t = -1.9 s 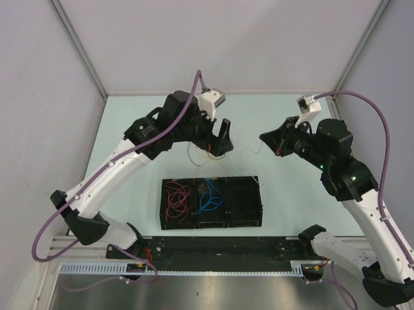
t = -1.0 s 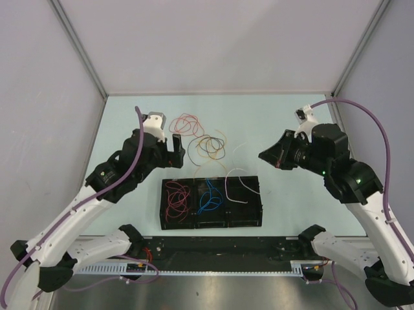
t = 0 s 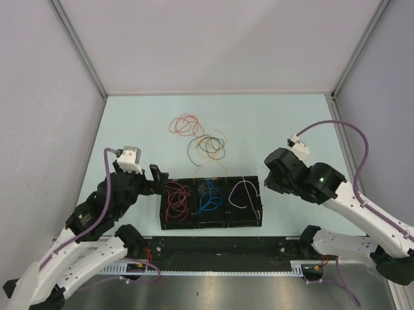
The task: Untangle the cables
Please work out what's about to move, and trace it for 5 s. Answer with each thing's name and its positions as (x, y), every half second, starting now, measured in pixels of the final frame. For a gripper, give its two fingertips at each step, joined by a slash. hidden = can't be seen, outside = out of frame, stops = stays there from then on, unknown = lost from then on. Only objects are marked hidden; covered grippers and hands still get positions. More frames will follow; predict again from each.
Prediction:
white cable: (247, 194) (255, 194) (246, 195) (244, 200) stops
robot's left gripper: (144, 170)/(167, 173) (147, 170)/(170, 173) (149, 171)/(173, 174) (150, 171)/(173, 174) (150, 171)/(173, 174) (151, 172)/(174, 175) (153, 172)/(176, 175) (172, 159)/(194, 163) (194, 147)/(212, 150) (201, 147)/(214, 148) (210, 143)/(210, 143)
robot's right gripper: (267, 181)/(267, 181) (285, 175)/(285, 175) (253, 185)/(253, 185) (258, 200)/(258, 200) (245, 206)/(245, 206) (246, 206)/(247, 207) (249, 199)/(259, 200) (260, 186)/(268, 187) (261, 177)/(269, 178) (257, 180)/(264, 181) (257, 179)/(263, 179)

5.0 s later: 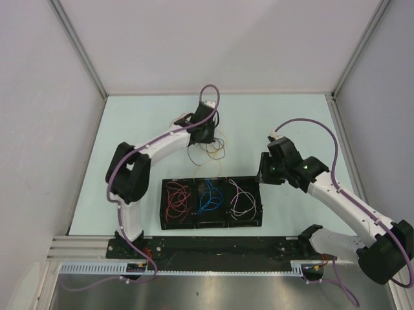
yellow cable: (212, 151) (216, 120) (215, 149) (215, 154) (219, 162) (219, 166) (222, 168) (228, 154) (238, 131) (254, 128) (266, 138)
robot's left gripper: (210, 139)/(210, 139) (190, 85)/(190, 85) (201, 129)/(201, 129) (210, 134)/(210, 134) (219, 150)/(219, 150) (221, 155)/(221, 155) (221, 156)/(221, 156) (194, 136)/(212, 149) (149, 148)/(173, 153) (151, 163)/(174, 167) (152, 163)/(175, 168)
robot's right gripper: (257, 179)/(263, 179) (259, 175)/(265, 176) (253, 171)/(265, 173) (239, 150)/(250, 151) (236, 147)/(245, 142) (232, 152)/(240, 145) (224, 155)/(226, 152) (225, 133)/(225, 133) (245, 80)/(245, 80) (264, 78)/(264, 78) (286, 95)/(286, 95)

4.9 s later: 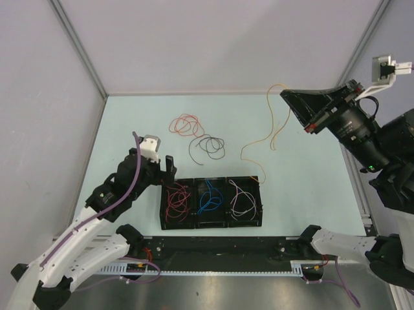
yellow cable: (267, 134) (265, 162) (247, 180) (248, 187) (246, 192) (246, 192) (249, 192) (246, 195) (241, 199) stops
robot's left gripper: (152, 163)/(175, 168) (149, 167)/(172, 171) (151, 169)/(173, 173) (151, 170)/(174, 174) (181, 170)/(189, 173) (221, 173)/(223, 173) (232, 181)/(234, 182) (246, 197)/(247, 197) (247, 198)/(248, 199) (244, 198)/(245, 198) (233, 184)/(248, 188)
robot's right gripper: (282, 90)/(282, 90) (278, 108)/(278, 108) (251, 140)/(251, 140) (256, 153)/(256, 153) (257, 168)/(257, 168) (257, 170)/(257, 170) (261, 169)/(261, 169) (255, 165)/(255, 165) (239, 172)/(239, 172) (250, 173)/(250, 173) (258, 179)/(258, 179)

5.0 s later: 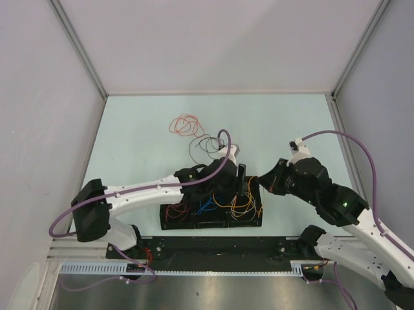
robot's left gripper: (232, 183)/(247, 186) (207, 190)/(220, 192) (211, 196)/(218, 197) (223, 191)/(223, 191) (233, 187)/(233, 187) (241, 189)/(241, 189) (231, 187)/(242, 191) (227, 178)/(242, 183) (204, 181)/(220, 186) (191, 175)/(208, 178) (184, 145)/(200, 145)
robot's right gripper: (258, 179)/(258, 179) (259, 178)/(259, 178) (258, 178)/(258, 178) (252, 179)/(252, 179) (248, 181)/(248, 181) (248, 183)/(248, 183) (246, 183)/(246, 183) (247, 183)/(247, 183) (239, 171)/(252, 174) (253, 170)/(270, 174) (260, 168)/(279, 172)

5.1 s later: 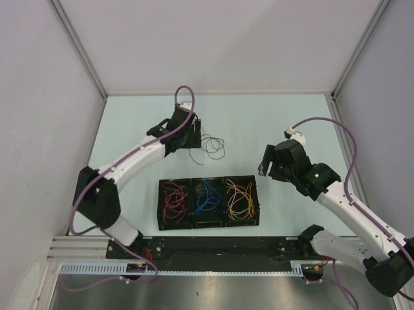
orange cable: (187, 125) (187, 125) (187, 125) (187, 122) (185, 98) (199, 128) (173, 100) (180, 140) (168, 131) (190, 134) (182, 129)
robot's left gripper: (182, 142)/(198, 142) (172, 130)/(184, 128) (175, 128)/(183, 126) (179, 125)/(179, 125) (177, 47)/(177, 47) (164, 63)/(164, 63) (154, 65)/(154, 65) (148, 61)/(148, 61) (150, 68)/(150, 68) (169, 80)/(169, 80) (165, 62)/(165, 62)
robot's right gripper: (260, 168)/(279, 172) (251, 173)/(268, 175) (248, 174)/(265, 176) (247, 174)/(264, 176) (251, 169)/(267, 171) (256, 171)/(272, 174) (258, 173)/(275, 177) (259, 173)/(275, 177) (260, 175)/(276, 179) stops

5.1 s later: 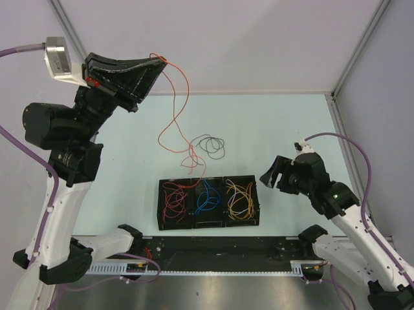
orange cable: (180, 129) (191, 146) (198, 159) (207, 172) (207, 182) (206, 186) (207, 194) (208, 197) (209, 199) stops
robot's left gripper: (165, 58)/(165, 58) (171, 70)/(171, 70) (191, 102)/(191, 102) (205, 134)/(205, 134) (200, 144)/(200, 144) (196, 152)/(196, 152) (202, 169)/(202, 169) (203, 179)/(203, 179) (202, 187)/(202, 187) (200, 192)/(200, 192) (197, 189)/(207, 188)
robot's right gripper: (262, 178)/(277, 182) (262, 179)/(278, 183) (262, 180)/(278, 184) (261, 181)/(277, 185) (261, 181)/(276, 185) (259, 182)/(275, 186) (253, 183)/(269, 186) (253, 182)/(269, 186) (251, 181)/(267, 185) stops

